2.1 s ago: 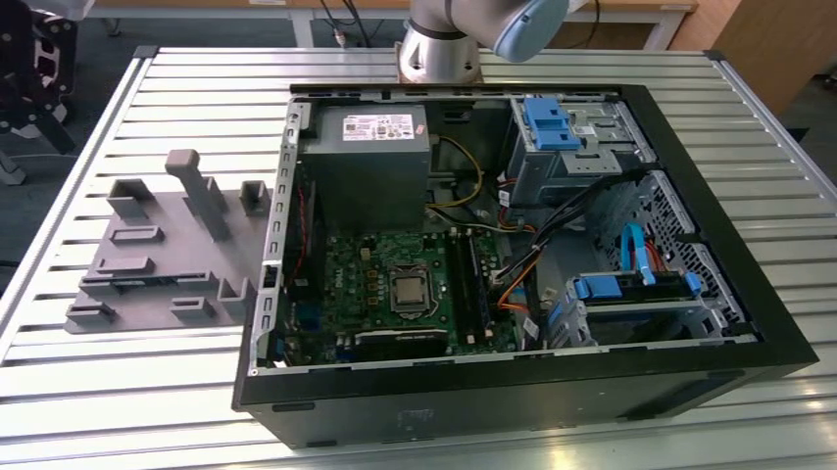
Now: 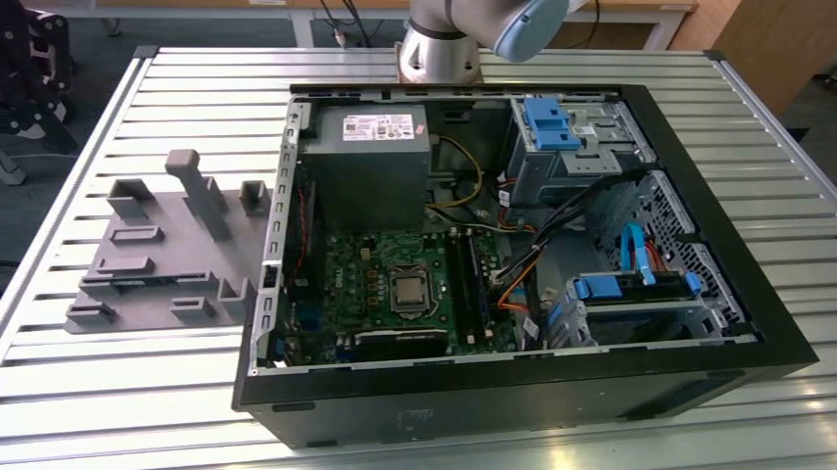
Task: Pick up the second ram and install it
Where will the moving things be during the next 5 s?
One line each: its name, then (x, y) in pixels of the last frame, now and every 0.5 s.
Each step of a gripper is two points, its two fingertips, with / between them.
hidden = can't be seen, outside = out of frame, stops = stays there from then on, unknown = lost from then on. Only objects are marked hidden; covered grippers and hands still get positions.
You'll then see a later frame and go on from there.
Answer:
gripper: (72, 155)/(71, 155) (72, 155)/(71, 155) (72, 155)/(71, 155) (72, 155)/(71, 155) (72, 155)/(71, 156) (72, 156)/(71, 157) (76, 150)/(66, 165) (83, 148)/(66, 174) (87, 153)/(70, 179) (89, 158)/(73, 183) (89, 162)/(72, 187)

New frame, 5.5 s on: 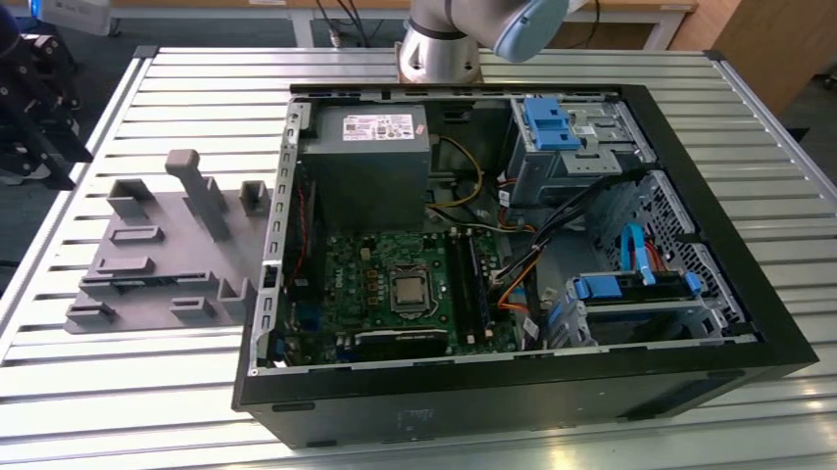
gripper: (86, 167)/(70, 193) (87, 172)/(73, 198) (90, 176)/(75, 201) (92, 179)/(78, 205) (95, 183)/(81, 208) (98, 187)/(84, 212) (101, 191)/(87, 216) (104, 194)/(90, 220) (105, 198)/(92, 223) stops

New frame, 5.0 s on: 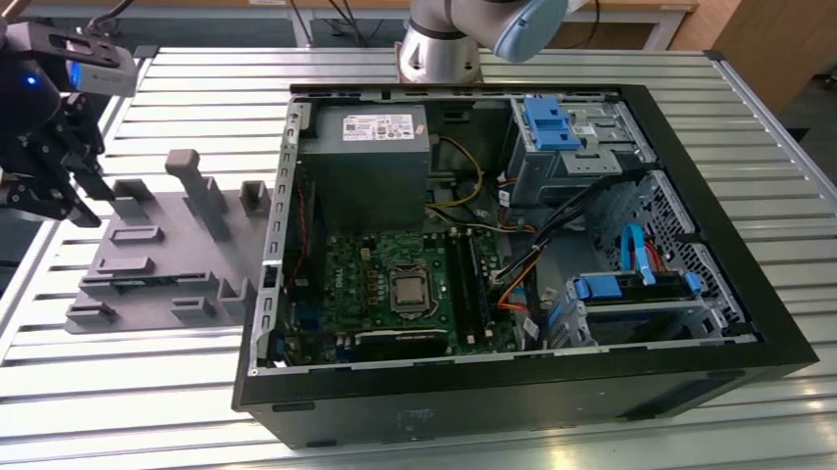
gripper: (108, 203)/(96, 228) (110, 206)/(98, 231) (113, 209)/(100, 234) (114, 211)/(102, 236) (114, 211)/(102, 236) (115, 213)/(103, 238) (116, 216)/(104, 240) (117, 219)/(105, 243) (118, 222)/(106, 246) stops

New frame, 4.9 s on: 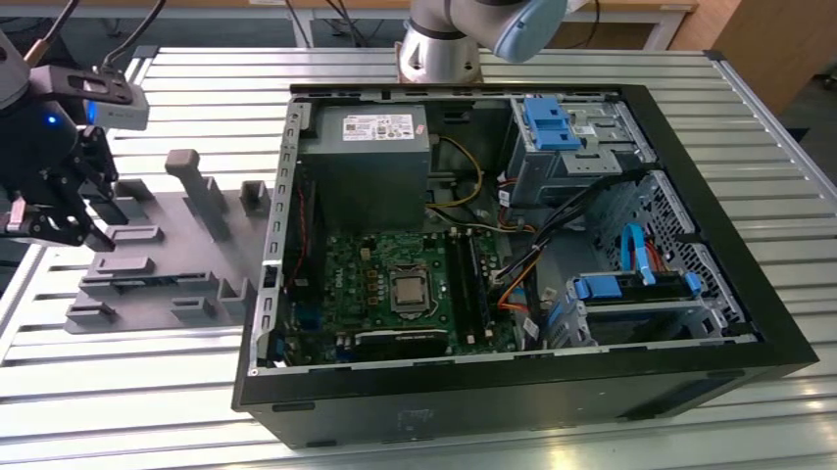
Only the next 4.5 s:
gripper: (121, 227)/(109, 251) (122, 227)/(111, 252) (123, 229)/(112, 254) (124, 232)/(113, 257) (125, 237)/(114, 261) (127, 241)/(116, 266) (130, 246)/(120, 270) (132, 249)/(123, 273) (134, 253)/(125, 277) (136, 256)/(127, 280)

